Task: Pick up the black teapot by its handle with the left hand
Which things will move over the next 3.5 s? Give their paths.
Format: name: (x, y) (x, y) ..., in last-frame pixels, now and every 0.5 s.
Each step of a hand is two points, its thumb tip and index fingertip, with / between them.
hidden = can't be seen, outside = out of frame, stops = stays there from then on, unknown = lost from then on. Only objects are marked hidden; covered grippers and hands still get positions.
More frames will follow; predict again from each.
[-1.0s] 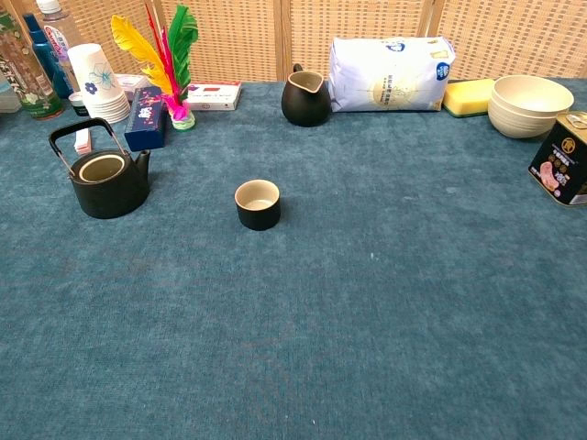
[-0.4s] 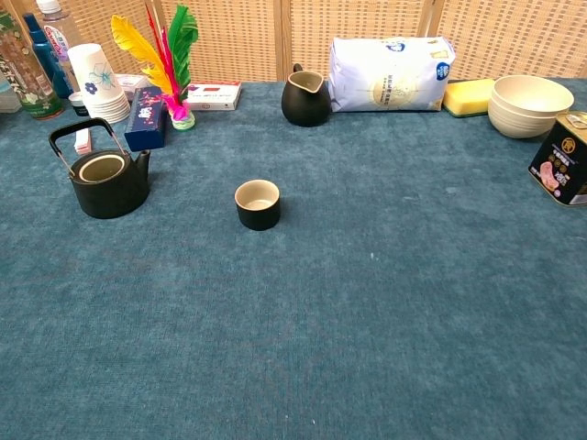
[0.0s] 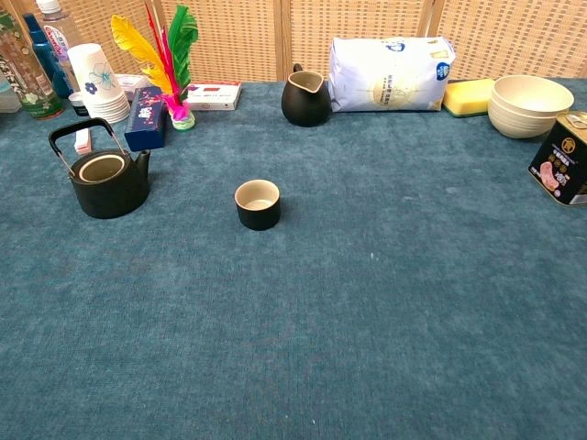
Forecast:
black teapot: (107, 179) (107, 179) (107, 179) (106, 185) (105, 183) (105, 159) (134, 149) (124, 155)
left robot hand: outside (23, 143)/(43, 79) (97, 168)/(110, 117) (99, 157)/(114, 136) (92, 142)/(90, 117) (97, 114)/(101, 94) (116, 101)/(131, 76) (112, 104)/(133, 81)

